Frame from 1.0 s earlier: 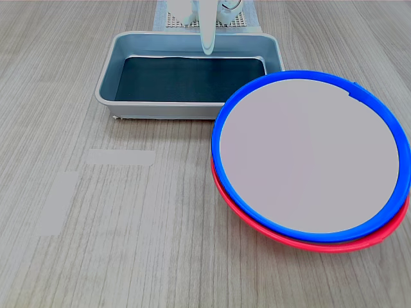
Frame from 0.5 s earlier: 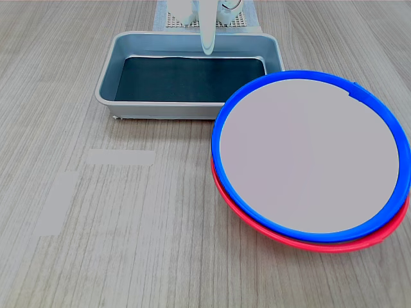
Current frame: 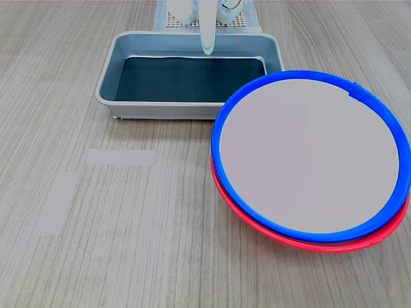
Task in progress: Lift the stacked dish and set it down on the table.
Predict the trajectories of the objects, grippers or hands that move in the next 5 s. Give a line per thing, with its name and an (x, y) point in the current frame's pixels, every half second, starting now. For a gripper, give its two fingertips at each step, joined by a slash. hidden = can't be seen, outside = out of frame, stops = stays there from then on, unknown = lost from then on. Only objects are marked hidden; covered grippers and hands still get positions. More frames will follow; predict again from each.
white bowl with blue rim: (311, 156) (311, 156) (311, 156) (311, 156) (311, 156) (316, 153) (330, 117) (211, 94) (152, 121) (116, 160) (103, 178)
white robot gripper: (208, 54)/(207, 49) (208, 54)/(207, 49) (234, 44)/(244, 38) (259, 34)/(281, 27) (276, 79)/(302, 82) (276, 85)/(289, 87) (281, 56)/(292, 55) (201, 32)/(200, 29) (157, 57)/(154, 54) (128, 93)/(124, 92) (117, 112)/(113, 112)

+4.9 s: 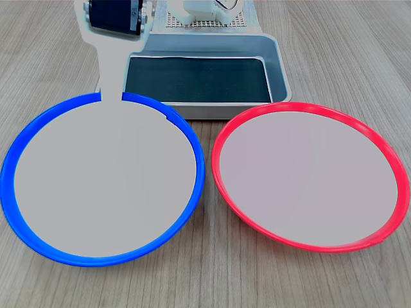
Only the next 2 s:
white robot gripper: (116, 112)/(112, 112) (130, 109)/(126, 110) (165, 40)/(164, 35) (182, 46)/(180, 41) (198, 52)/(197, 47)

